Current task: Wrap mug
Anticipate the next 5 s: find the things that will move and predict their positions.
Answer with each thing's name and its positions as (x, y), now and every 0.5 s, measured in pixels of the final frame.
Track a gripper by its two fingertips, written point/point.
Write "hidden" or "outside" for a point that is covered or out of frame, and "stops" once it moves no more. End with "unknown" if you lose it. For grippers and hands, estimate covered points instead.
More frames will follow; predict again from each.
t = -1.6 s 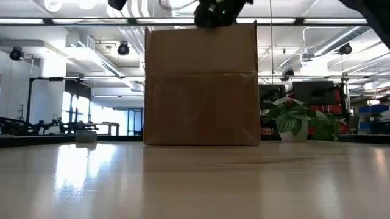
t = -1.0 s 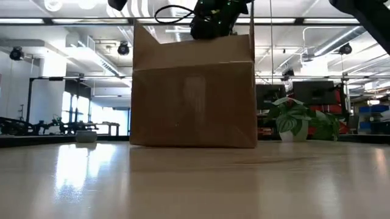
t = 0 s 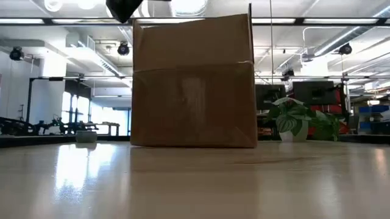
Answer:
clear bubble wrap sheet: hidden hidden hidden hidden hidden (356, 100) (300, 93) (237, 88) (219, 94) (201, 100) (201, 98)
left gripper: (121, 23)/(124, 23) (108, 30)/(118, 29) (95, 36)/(112, 35) (86, 41)/(111, 36) (93, 37)/(122, 24) (98, 26)/(125, 11) (97, 12)/(112, 4) (96, 12)/(101, 11) (100, 28)/(106, 28) (104, 45)/(111, 44) (91, 86)/(99, 86)

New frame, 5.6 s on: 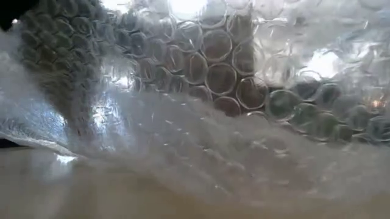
clear bubble wrap sheet: (201, 94) (201, 97) (199, 97) (205, 127) (207, 141) (205, 151) (195, 171) (195, 174) stops
left gripper: (76, 135)/(84, 135) (95, 134)/(102, 133) (85, 137)/(92, 136) (91, 118)/(98, 117) (56, 109)/(63, 108) (56, 133)/(64, 132) (11, 118)/(18, 117) (53, 12)/(59, 10) outside outside outside
right gripper: outside (323, 137)/(341, 135) (357, 149)/(374, 154) (361, 137)/(383, 141) (348, 134)/(375, 138) (348, 139)/(377, 145) (346, 142)/(372, 143) (322, 113)/(335, 110) (318, 118)/(336, 115) (316, 118)/(333, 113) (315, 117)/(333, 112)

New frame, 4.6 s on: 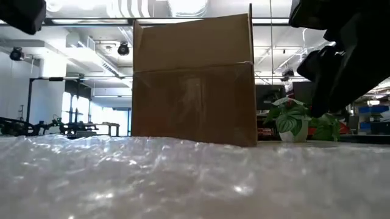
red mug with white handle: hidden (5, 49) (133, 46) (243, 90) (256, 96) (267, 100) stops
left gripper: outside outside (122, 17)/(115, 6) (247, 67)/(222, 54) (260, 57)/(229, 52) (253, 39)/(222, 39) (200, 10)/(186, 2) outside (107, 48)/(68, 44) (107, 53)/(67, 49) (107, 52)/(67, 49)
right gripper: (315, 117)/(333, 112) (315, 117)/(333, 112) (323, 54)/(331, 61) (336, 40)/(349, 48) (336, 40)/(349, 48) (336, 40)/(349, 49) (310, 38)/(326, 45) (258, 36)/(276, 42) (238, 45)/(254, 52) (257, 53)/(273, 63) (306, 50)/(329, 69)

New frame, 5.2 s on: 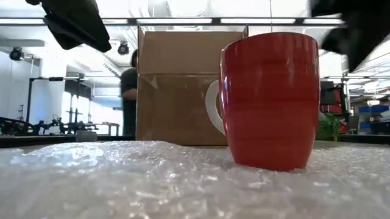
clear bubble wrap sheet: (195, 179) (195, 179) (195, 179) (210, 166) (225, 154) (230, 142) (229, 131) stops
left gripper: (107, 52)/(66, 49) (110, 49)/(68, 49) (113, 44)/(71, 47) (117, 40)/(74, 46) (121, 36)/(77, 44) (148, 30)/(99, 45) (191, 21)/(133, 48) (238, 36)/(164, 63) (258, 41)/(178, 69) (259, 41)/(180, 69) (258, 43)/(181, 67)
right gripper: (326, 49)/(352, 72) outside outside outside (323, 91)/(338, 97) (298, 69)/(312, 75) (257, 32)/(269, 37) (258, 36)/(272, 41) (260, 36)/(275, 42) (261, 34)/(279, 42) (261, 35)/(278, 43)

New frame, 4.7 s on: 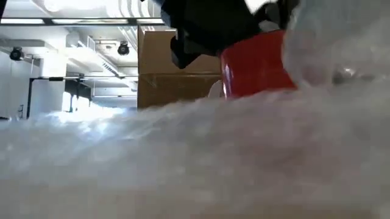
clear bubble wrap sheet: (229, 129) (229, 127) (229, 126) (229, 126) (229, 133) (229, 133) (229, 133) (229, 133) (227, 128) (226, 121) (229, 122)
red mug with white handle: (272, 100) (275, 101) (277, 101) (279, 101) (278, 100) (280, 101) (289, 101) (291, 101) stops
left gripper: (259, 41)/(182, 69) (257, 44)/(180, 67) (256, 47)/(179, 64) (254, 49)/(179, 63) (254, 49)/(179, 64) (256, 49)/(181, 65) (254, 19)/(178, 45) (262, 27)/(185, 54) (268, 38)/(191, 66) stops
right gripper: (262, 33)/(280, 41) (260, 37)/(277, 44) (258, 40)/(274, 47) (256, 43)/(271, 49) outside outside (317, 12)/(335, 17) (299, 21)/(316, 26) (290, 36)/(305, 41) (295, 48)/(310, 53) (292, 47)/(309, 51)

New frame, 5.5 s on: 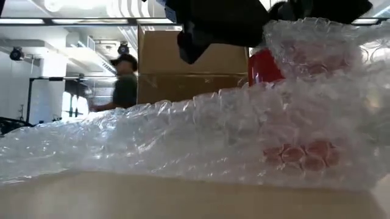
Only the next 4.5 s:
clear bubble wrap sheet: (232, 123) (229, 126) (229, 125) (230, 124) (228, 120) (228, 118) (229, 121) (230, 123) (226, 131) (221, 140)
red mug with white handle: (295, 103) (293, 103) (293, 103) (295, 103) (295, 103) (296, 103) (298, 103) (299, 103) (301, 103) (303, 103)
left gripper: (268, 38)/(190, 64) (269, 38)/(190, 64) (270, 38)/(191, 64) (270, 38)/(190, 64) (271, 39)/(190, 64) (255, 38)/(181, 58) (228, 35)/(165, 48) (200, 31)/(149, 38) (136, 73)/(95, 70) (72, 115)/(40, 103)
right gripper: (289, 46)/(308, 50) (295, 53)/(312, 57) (300, 57)/(317, 60) (285, 40)/(301, 44) (292, 47)/(308, 51) (300, 50)/(320, 55) (298, 36)/(323, 45) (296, 22)/(326, 35) (311, 20)/(340, 33) (326, 18)/(354, 31)

